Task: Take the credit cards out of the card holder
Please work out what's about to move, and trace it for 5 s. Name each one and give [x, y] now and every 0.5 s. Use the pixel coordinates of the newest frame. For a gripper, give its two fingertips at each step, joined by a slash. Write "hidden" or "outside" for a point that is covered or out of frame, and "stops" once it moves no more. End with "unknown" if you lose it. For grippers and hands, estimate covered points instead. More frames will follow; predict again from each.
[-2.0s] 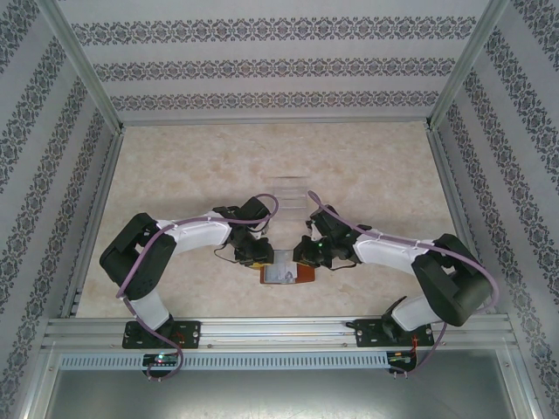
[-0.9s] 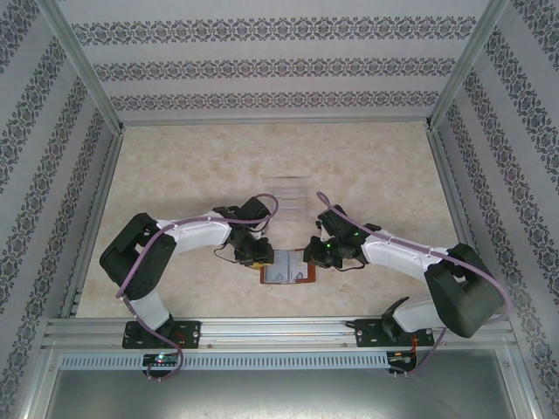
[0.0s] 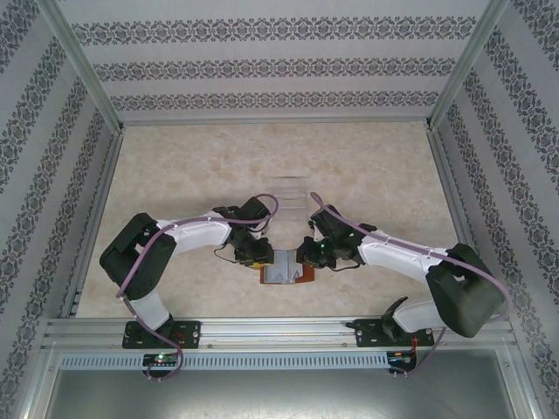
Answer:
white credit card: [293, 266] [293, 264] [299, 247] [299, 227] [299, 206] [296, 198] [293, 201] [292, 208] [291, 212] stops
robot's left gripper: [263, 265]/[270, 264] [263, 265]/[270, 264] [257, 265]/[264, 264] [256, 262]/[263, 262] [249, 257]/[258, 256] [241, 254]/[249, 252] [238, 256]/[246, 254] [237, 257]/[245, 255] [237, 257]/[246, 255] [240, 255]/[248, 253] [248, 249]/[256, 247]
robot's right gripper: [298, 260]/[301, 261] [299, 257]/[300, 257] [301, 241]/[302, 241] [308, 217]/[309, 217] [300, 202]/[300, 202] [291, 198]/[291, 197] [291, 204]/[291, 203] [291, 213]/[291, 212] [289, 212]/[289, 209] [289, 206]/[289, 203] [292, 204]/[294, 201]

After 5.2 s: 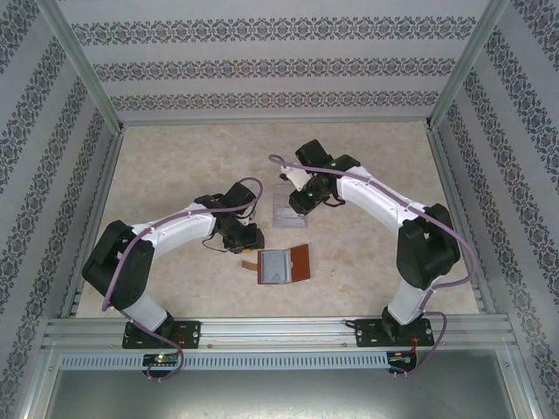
robot's left gripper: [252, 250]/[261, 249] [260, 258]/[268, 256] [262, 261]/[270, 260] [262, 263]/[269, 263] stops
robot's right gripper: [295, 207]/[298, 204] [293, 227]/[297, 226] [286, 253]/[292, 254] [280, 260]/[286, 261] [279, 262]/[284, 263] [278, 264]/[283, 264] [279, 264]/[284, 265] [282, 265]/[289, 266] [282, 264]/[286, 265] stops

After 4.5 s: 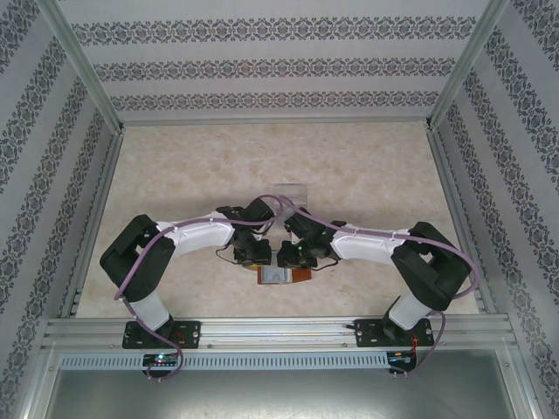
robot's right gripper: [280, 264]/[284, 265] [281, 265]/[283, 265] [279, 264]/[282, 265] [275, 264]/[281, 265] [277, 264]/[286, 266] [276, 260]/[285, 261] [269, 262]/[276, 263] [268, 266]/[273, 267] [273, 265]/[283, 265] [277, 265]/[293, 264] [291, 265]/[309, 262]

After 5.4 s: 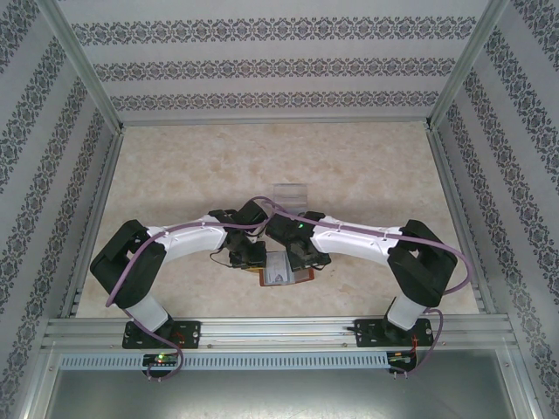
robot's right gripper: [301, 264]/[318, 259] [286, 255]/[294, 254] [282, 262]/[286, 263] [279, 264]/[285, 265] [277, 263]/[286, 265] [279, 264]/[289, 265] [280, 261]/[290, 263] [282, 264]/[292, 266] [284, 264]/[290, 265] [287, 265]/[289, 265] [292, 261]/[292, 261]

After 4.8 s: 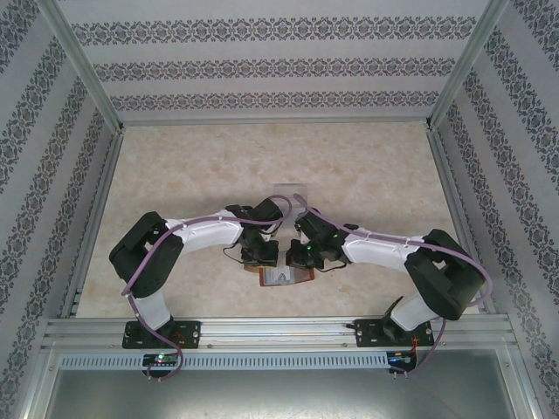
white credit card: [279, 268] [288, 267] [294, 266] [293, 266] [292, 266] [292, 263] [297, 253] [310, 235] [310, 217] [300, 205] [295, 202]
robot's left gripper: [269, 266]/[272, 267] [269, 266]/[272, 266] [269, 266]/[272, 267] [269, 266]/[273, 266] [269, 266]/[273, 266] [269, 265]/[274, 265] [265, 259]/[270, 259] [255, 260]/[260, 259] [251, 260]/[256, 259] stops
robot's right gripper: [288, 263]/[289, 263] [299, 262]/[300, 262] [303, 260]/[304, 260] [299, 259]/[300, 259] [294, 261]/[297, 261] [295, 261]/[296, 261] [301, 249]/[302, 249] [309, 233]/[309, 232] [308, 218]/[308, 217] [297, 206]/[297, 205] [292, 202]/[292, 202]

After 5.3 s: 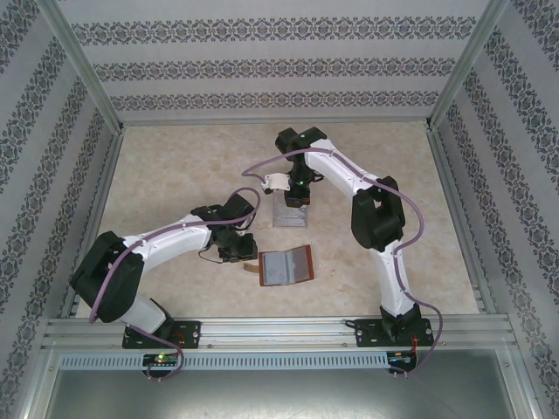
robot's left gripper: [248, 258]/[254, 258] [248, 258]/[253, 257] [248, 258]/[254, 257] [253, 256]/[258, 255] [256, 258]/[261, 257] [257, 258]/[262, 257] [257, 258]/[261, 257] [255, 262]/[259, 261] [259, 267]/[263, 267] [255, 271]/[259, 271] [255, 271]/[259, 271]
robot's right gripper: [293, 206]/[293, 206] [292, 210]/[292, 207] [294, 204]/[294, 201] [293, 205]/[296, 202] [289, 200]/[291, 199] [287, 205]/[289, 205] [287, 204]/[289, 204] [279, 239]/[282, 239] [275, 262]/[278, 262] [271, 269]/[275, 269] [274, 268]/[283, 268]

